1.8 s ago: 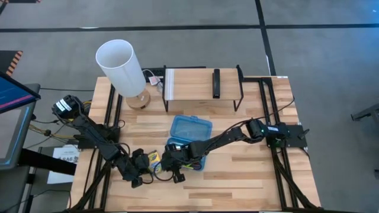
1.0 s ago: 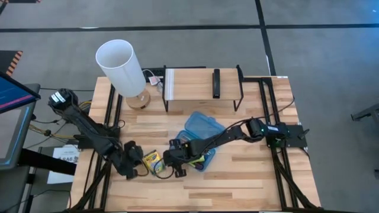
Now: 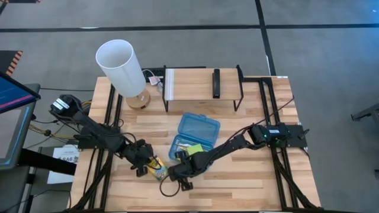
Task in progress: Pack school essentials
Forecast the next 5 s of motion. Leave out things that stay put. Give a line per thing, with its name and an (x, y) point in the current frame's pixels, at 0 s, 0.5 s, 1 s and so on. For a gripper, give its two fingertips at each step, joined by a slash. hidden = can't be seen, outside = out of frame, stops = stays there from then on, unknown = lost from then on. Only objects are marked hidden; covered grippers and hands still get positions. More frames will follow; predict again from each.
yellow crayon box: (158, 169) (160, 172) (163, 175) (166, 172) (177, 159) (182, 150) (184, 149) (186, 147) stops
robot's left gripper: (151, 162)/(151, 162) (156, 173)/(156, 173) (159, 176)/(159, 176) (162, 172)/(162, 172) (171, 157)/(171, 157) (175, 149)/(175, 149) (178, 150)/(178, 150) (178, 149)/(178, 149) (176, 146)/(176, 146) (173, 130)/(173, 130) (173, 125)/(173, 125)
robot's right gripper: (178, 174)/(177, 174) (175, 183)/(175, 182) (175, 181)/(175, 180) (177, 177)/(177, 177) (182, 166)/(182, 166) (190, 153)/(190, 152) (194, 150)/(194, 149) (200, 152)/(200, 150) (205, 151)/(205, 151) (216, 138)/(217, 138) (222, 133)/(222, 133)

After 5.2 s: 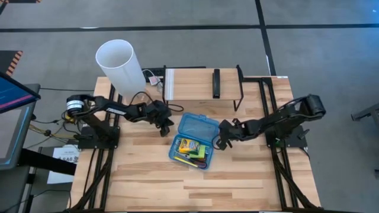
yellow crayon box: (189, 146) (187, 148) (187, 152) (186, 156) (186, 160) (187, 160) (187, 160) (187, 158) (187, 150) stops
blue plastic pencil case: (194, 141) (191, 141) (191, 148) (190, 155) (189, 162) (189, 162) (190, 164) (190, 163) (190, 154) stops
green sticky note pad: (197, 151) (196, 151) (196, 154) (196, 157) (196, 160) (196, 160) (197, 160) (196, 159) (197, 150) stops
robot's left gripper: (174, 124)/(174, 124) (175, 127)/(175, 127) (177, 130)/(177, 130) (177, 129)/(177, 129) (177, 144)/(177, 144) (176, 158)/(176, 158) (176, 169)/(176, 169) (177, 165)/(177, 165) (180, 155)/(180, 155) (174, 143)/(174, 143) (170, 122)/(170, 122)
robot's right gripper: (220, 134)/(220, 133) (213, 129)/(213, 129) (210, 129)/(211, 129) (208, 130)/(208, 130) (201, 143)/(201, 143) (199, 158)/(199, 157) (199, 166)/(199, 166) (199, 164)/(199, 163) (198, 151)/(198, 150) (202, 149)/(202, 148) (213, 132)/(213, 132)

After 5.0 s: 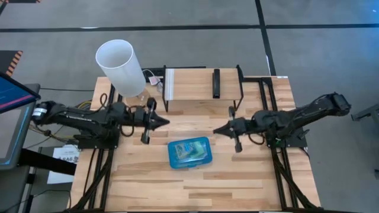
robot's left gripper: (170, 122)/(170, 122) (156, 116)/(156, 116) (144, 118)/(144, 118) (148, 124)/(148, 124) (148, 125)/(148, 125) (148, 125)/(148, 125) (148, 126)/(148, 126) (148, 126)/(148, 126) (148, 122)/(148, 122) stops
robot's right gripper: (213, 132)/(213, 132) (232, 125)/(232, 124) (239, 125)/(239, 124) (239, 127)/(239, 127) (238, 124)/(238, 124) (238, 124)/(238, 123) (237, 128)/(237, 127) stops

